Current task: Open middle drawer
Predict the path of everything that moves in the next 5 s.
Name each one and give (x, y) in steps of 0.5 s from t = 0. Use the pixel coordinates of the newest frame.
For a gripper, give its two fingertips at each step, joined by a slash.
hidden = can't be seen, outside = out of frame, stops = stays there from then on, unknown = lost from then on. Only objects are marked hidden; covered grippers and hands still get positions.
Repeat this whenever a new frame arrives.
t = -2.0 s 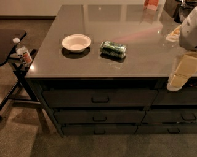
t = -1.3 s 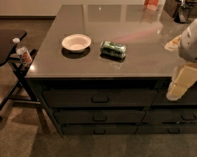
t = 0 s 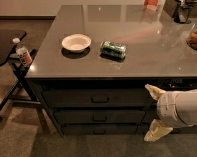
robot gripper: (146, 86)/(145, 140) (143, 87)/(143, 141) (136, 91)/(137, 142) (132, 96)/(131, 143) (130, 100)/(127, 141) (129, 100)/(126, 140) (128, 101)/(124, 138) (127, 102)/(123, 138) (127, 104)/(124, 140) (127, 107)/(125, 141) (126, 108)/(124, 141)

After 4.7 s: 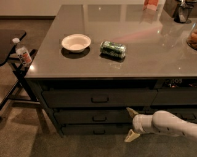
robot gripper: (127, 108)/(125, 141) (125, 108)/(124, 141) (124, 109)/(123, 140) (124, 108)/(123, 138) (125, 107)/(122, 133) (125, 107)/(121, 130) (126, 107)/(121, 129) (126, 107)/(121, 127) (125, 108)/(120, 124) (125, 108)/(120, 121) (123, 108)/(120, 120)

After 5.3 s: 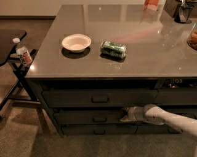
robot gripper: (122, 109)/(120, 120) (122, 109)/(120, 120) (122, 109)/(120, 121) (122, 110)/(121, 121) (122, 109)/(120, 121) (125, 109)/(123, 120) (127, 109)/(125, 120) (127, 110)/(125, 121) stops

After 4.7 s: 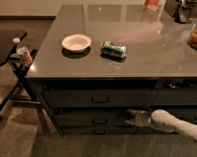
dark gray drawer: (99, 118) (99, 119) (99, 120) (99, 121) (99, 121) (99, 121) (99, 121) (99, 121) (99, 121) stops
robot gripper: (127, 110)/(125, 121) (127, 112)/(126, 122) (128, 113)/(126, 123) (128, 115)/(127, 126) (128, 117)/(127, 128) (129, 115)/(128, 128) (130, 114)/(128, 130) (130, 114)/(128, 130) (130, 117)/(129, 127) (131, 118)/(129, 129) (131, 120)/(130, 131)

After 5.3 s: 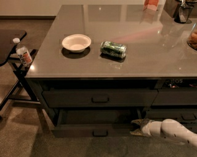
robot gripper: (131, 122)/(130, 132) (131, 121)/(130, 132) (132, 121)/(130, 132) (133, 121)/(131, 134) (134, 121)/(132, 135) (133, 124)/(132, 135) (133, 126)/(131, 136) (133, 126)/(131, 136) (132, 125)/(131, 139) (132, 124)/(131, 143) (131, 128)/(131, 139)

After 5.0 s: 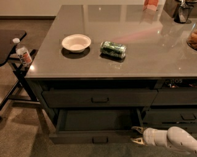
dark gray drawer: (99, 127) (99, 128) (99, 129) (99, 129) (99, 129) (99, 130) (99, 132) (99, 133) stops
robot gripper: (131, 128)/(131, 139) (132, 130)/(131, 141) (132, 132)/(131, 143) (132, 132)/(131, 143) (132, 132)/(131, 143) (133, 134)/(132, 146) (134, 137)/(133, 149) (134, 140)/(134, 152) (134, 143)/(134, 155) stops

